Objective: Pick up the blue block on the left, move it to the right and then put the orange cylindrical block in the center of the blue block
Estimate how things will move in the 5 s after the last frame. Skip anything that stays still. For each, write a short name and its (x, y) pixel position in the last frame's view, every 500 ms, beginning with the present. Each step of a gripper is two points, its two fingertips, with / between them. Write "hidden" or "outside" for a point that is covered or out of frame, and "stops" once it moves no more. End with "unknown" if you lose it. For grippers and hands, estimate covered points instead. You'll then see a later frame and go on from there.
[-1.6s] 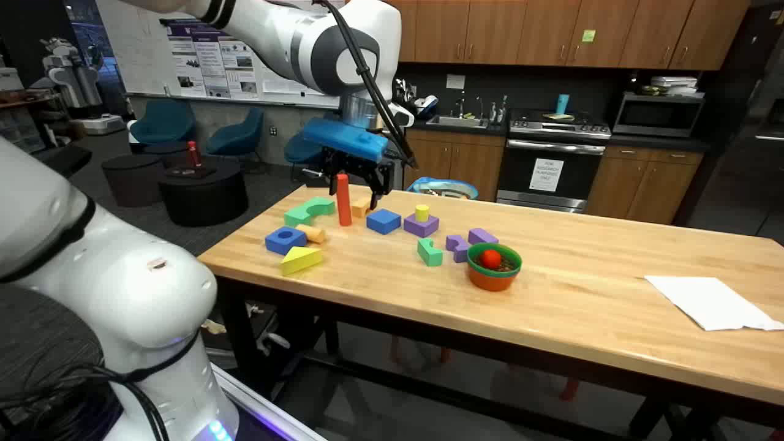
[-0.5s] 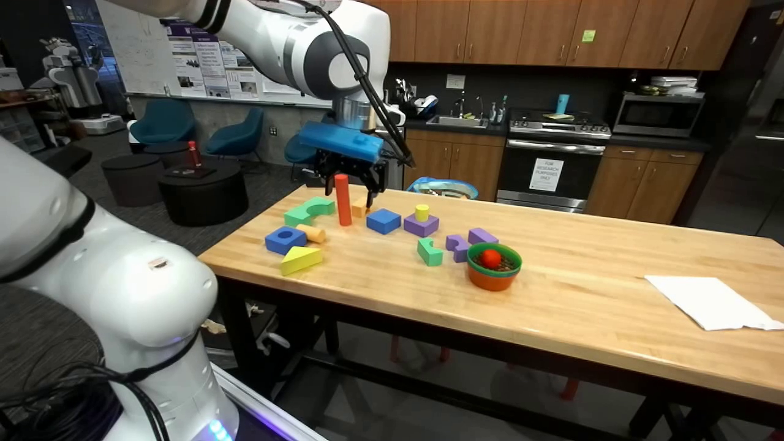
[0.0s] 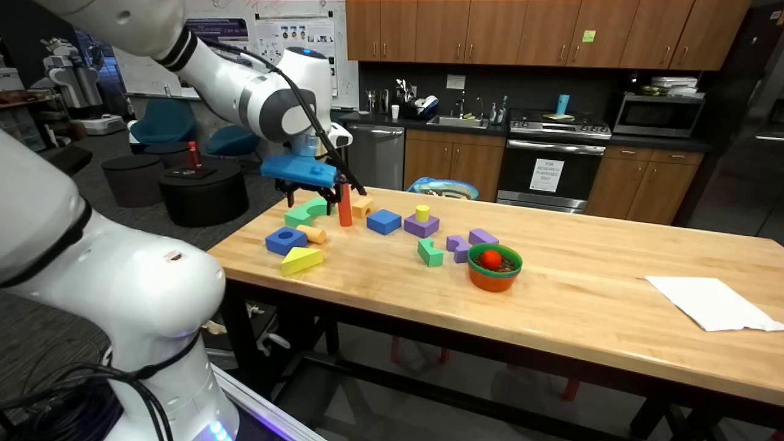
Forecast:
gripper: (328, 213)/(293, 206) (310, 219)/(276, 216) (306, 222)/(273, 220) (306, 222)/(275, 220) (307, 227)/(277, 224) (308, 236)/(278, 232) (312, 239)/(282, 234) (311, 241)/(282, 236) (306, 240)/(283, 237) (297, 237)/(289, 236) (303, 238)/(283, 235)

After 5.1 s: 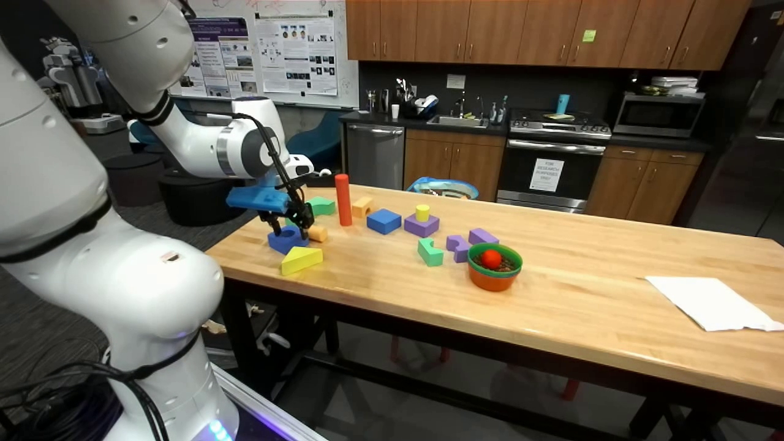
gripper: (305, 238)/(281, 235) (305, 238)/(280, 235) (307, 238)/(282, 234) (309, 239)/(284, 235) (308, 240)/(285, 236) (309, 238)/(285, 235) (309, 235)/(284, 232) (310, 236)/(286, 232) (314, 239)/(291, 236) (307, 242)/(298, 241) (311, 240)/(304, 239)

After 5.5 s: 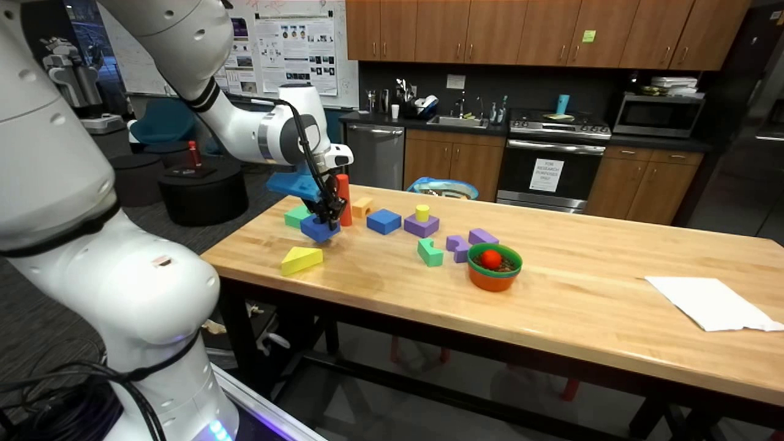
blue block with round hole: (320, 228) (347, 223) (361, 226) (369, 233) (377, 243) (382, 250) stops
short light orange cylinder: hidden (321, 225) (316, 229) (309, 236) (299, 242) (292, 246) stops
gripper: (334, 229)/(327, 227) (361, 226)/(354, 223) (381, 233)/(375, 229) (385, 239)/(378, 235) (389, 245)/(374, 238) (388, 238)/(361, 228) (356, 210)/(326, 209) (338, 188)/(308, 190) (333, 178)/(304, 180) (342, 175)/(314, 177) (346, 179)/(319, 180)

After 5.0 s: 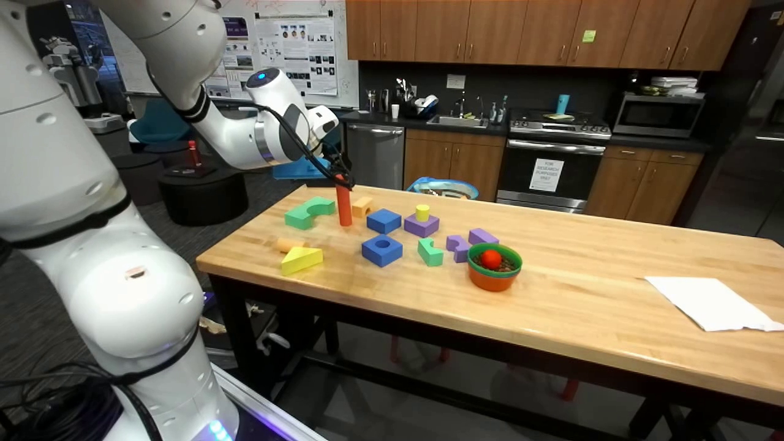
tall red-orange cylinder: (343, 200) (343, 200) (343, 200) (343, 200) (340, 197) (336, 193) (337, 192) (352, 196) (367, 200) (377, 210) (382, 218)
gripper: (346, 179)/(319, 180) (348, 180)/(321, 180) (352, 179)/(325, 178) (352, 182)/(331, 182) (349, 184)/(338, 183) (346, 181)/(335, 180) (341, 172)/(330, 169) (357, 163)/(344, 160) (376, 178)/(363, 174) (388, 187)/(376, 184) (390, 198)/(377, 195)

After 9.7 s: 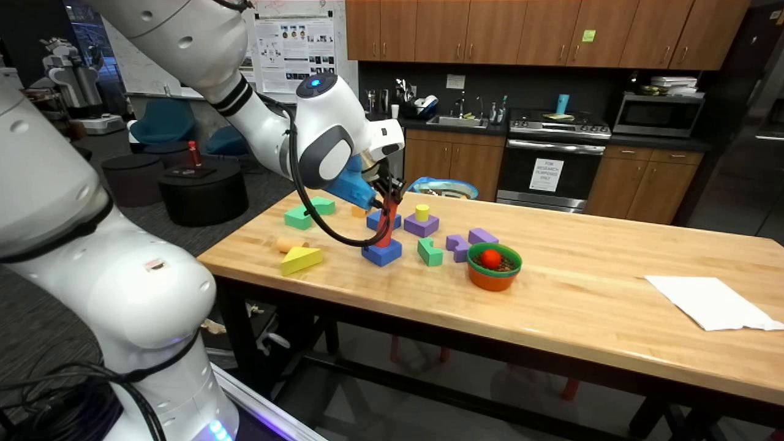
gripper: (399, 202)/(388, 197) (401, 202)/(389, 198) (401, 203)/(390, 198) (400, 214)/(383, 207) (404, 229)/(378, 219) (402, 217)/(374, 210) (404, 202)/(375, 198) (406, 168)/(375, 167) (375, 168)/(343, 170) (353, 187)/(322, 193) (343, 199)/(311, 205)

